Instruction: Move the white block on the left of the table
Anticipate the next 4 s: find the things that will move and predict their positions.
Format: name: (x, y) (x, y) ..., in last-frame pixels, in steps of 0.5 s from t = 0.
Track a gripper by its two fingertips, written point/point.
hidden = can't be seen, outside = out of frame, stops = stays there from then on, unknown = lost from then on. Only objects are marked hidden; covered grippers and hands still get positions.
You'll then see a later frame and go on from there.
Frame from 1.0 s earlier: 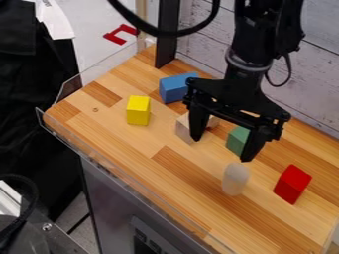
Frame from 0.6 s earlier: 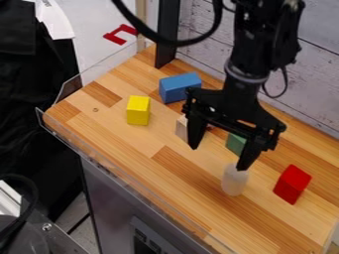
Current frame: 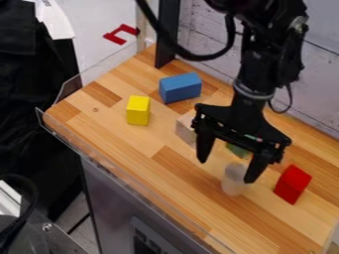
white cylindrical block: (235, 179) (235, 179) (236, 180) (236, 176) (220, 158) (186, 132) (166, 137) (165, 147) (167, 150)
black robot gripper: (202, 161)/(248, 182) (208, 173)/(253, 193) (213, 184)/(252, 202) (216, 183)/(249, 198) (200, 166)/(231, 178) (166, 142)/(197, 151) (148, 147)/(177, 155) (148, 157)/(177, 163) (146, 159)/(181, 167)

